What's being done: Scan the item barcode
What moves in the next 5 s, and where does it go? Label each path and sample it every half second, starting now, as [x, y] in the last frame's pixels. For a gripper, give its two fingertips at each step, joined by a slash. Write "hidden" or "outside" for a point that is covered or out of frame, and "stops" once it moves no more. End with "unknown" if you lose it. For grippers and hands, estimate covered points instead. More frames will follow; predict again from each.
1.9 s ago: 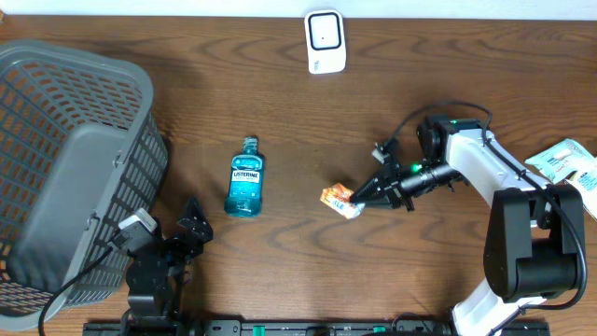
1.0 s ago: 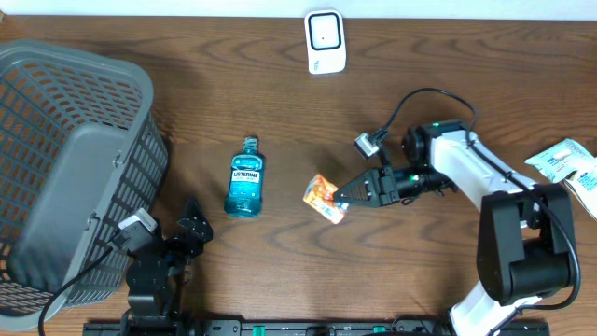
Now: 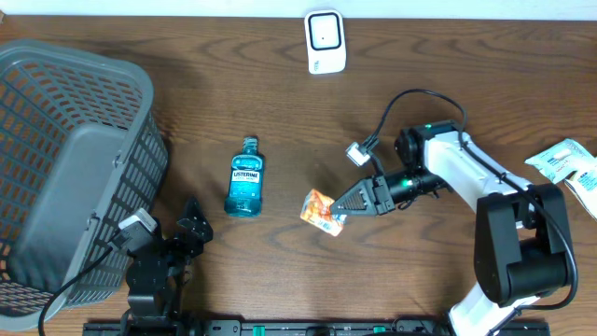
small orange tissue pack: [323, 213] [323, 200] [324, 152] [337, 65] [334, 26] hidden hidden hidden [533, 109] [549, 136] [539, 140]
right gripper: [330, 208]/[332, 211] [330, 197]/[334, 198] [332, 150]/[338, 151] [339, 74]/[348, 70] [329, 34]/[343, 31] [319, 27]/[334, 24] [325, 32]/[340, 28] [395, 52]/[411, 48] [522, 99]/[539, 105] [520, 117]/[540, 128] [414, 98]/[449, 118]

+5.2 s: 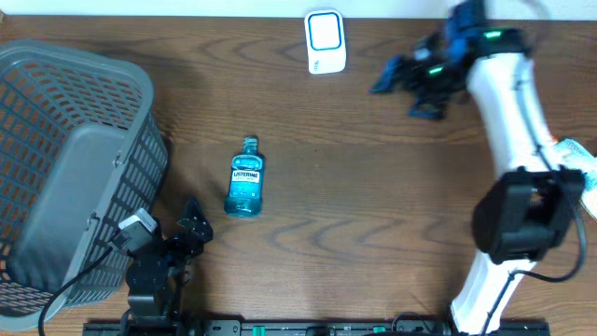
blue Listerine mouthwash bottle: [245, 179] [245, 179] [246, 180] [247, 182] [282, 189] [337, 176] [353, 172] stops
right gripper: [372, 91]/[412, 114] [298, 124]/[327, 135] [238, 152]/[259, 153] [241, 158]/[259, 160] [271, 163]/[293, 164] [329, 144]/[352, 146] [339, 128]/[383, 129] [326, 123]/[388, 123] [315, 132]/[380, 132] [311, 167]/[372, 169] [316, 180]/[374, 181]

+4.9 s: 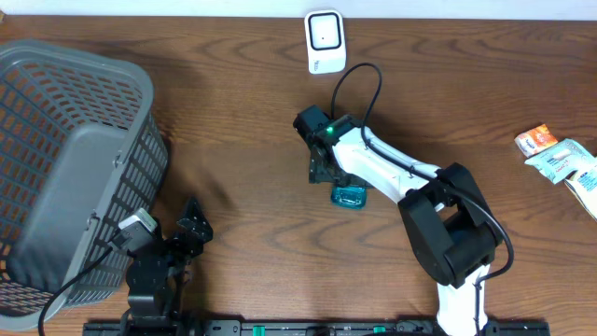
blue Listerine mouthwash bottle: [353, 172] [350, 172] [320, 185] [292, 199] [278, 204] [290, 198] [310, 187] [314, 183] [314, 184] [321, 185] [329, 186]
right gripper: [314, 180]/[375, 181] [324, 181]/[371, 180] [304, 195]/[337, 185] [282, 211]/[302, 198] [273, 217]/[285, 205] [281, 210]/[300, 196] [298, 196]/[328, 180] [291, 190]/[335, 169] [297, 207]/[335, 182] [307, 206]/[338, 187] [317, 200]/[342, 188]

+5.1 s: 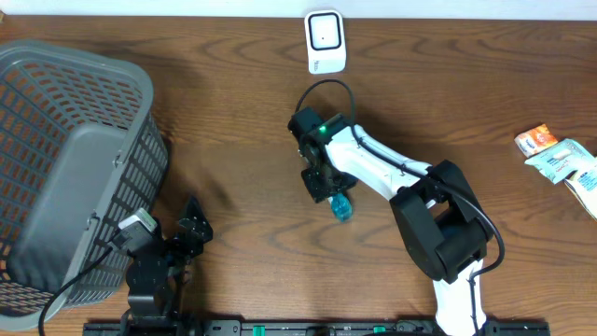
blue Listerine mouthwash bottle: [330, 187] [329, 190] [330, 190] [330, 190] [330, 190] [334, 188] [343, 182] [327, 187] [308, 199] [299, 212] [296, 218]
right gripper: [318, 199]/[342, 189] [306, 203]/[354, 185] [313, 202]/[368, 185] [324, 221]/[371, 203] [324, 234]/[368, 214] [336, 230]/[361, 215] [336, 223]/[367, 208] [326, 221]/[352, 208] [314, 228]/[336, 214] [309, 243]/[328, 227] [307, 250]/[325, 233]

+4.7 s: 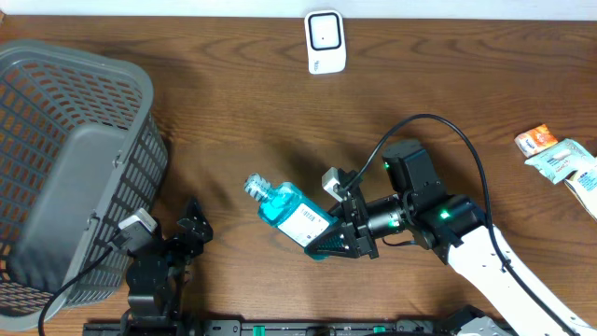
blue Listerine mouthwash bottle: [295, 217] [296, 218] [298, 219] [304, 218] [336, 191] [357, 149] [365, 106] [357, 63] [350, 35] [340, 29] [330, 32]
right gripper: [307, 250]/[325, 232] [308, 250]/[325, 233] [309, 250]/[325, 235] [314, 248]/[331, 232] [339, 219]/[358, 207] [354, 180]/[374, 172] [358, 141]/[378, 136] [352, 94]/[374, 89] [352, 55]/[358, 51] [348, 45]/[341, 42] [341, 47]/[331, 44]

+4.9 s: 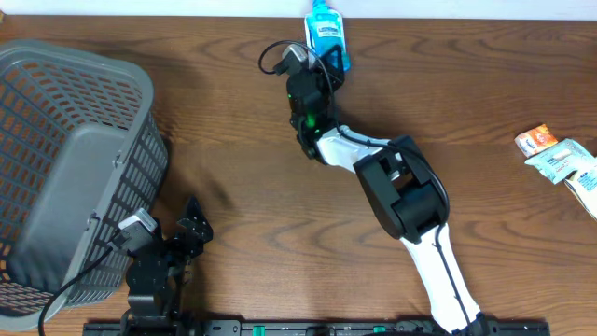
small orange tissue pack: [535, 141] [535, 141] [535, 141] [535, 141] hidden [535, 143] [524, 138] stops
blue Listerine mouthwash bottle: [327, 33] [339, 30] [351, 28] [425, 18] [537, 71] [574, 113] [571, 121] stops
right gripper: [339, 48]/[329, 45] [349, 45]/[340, 42] [359, 43]/[351, 39] [430, 29]/[420, 24] [536, 81]/[528, 72] [569, 121]/[560, 106] [526, 72]/[556, 57] [493, 73]/[524, 80] [491, 104]/[524, 121] [497, 138]/[535, 160] [501, 165]/[543, 191]

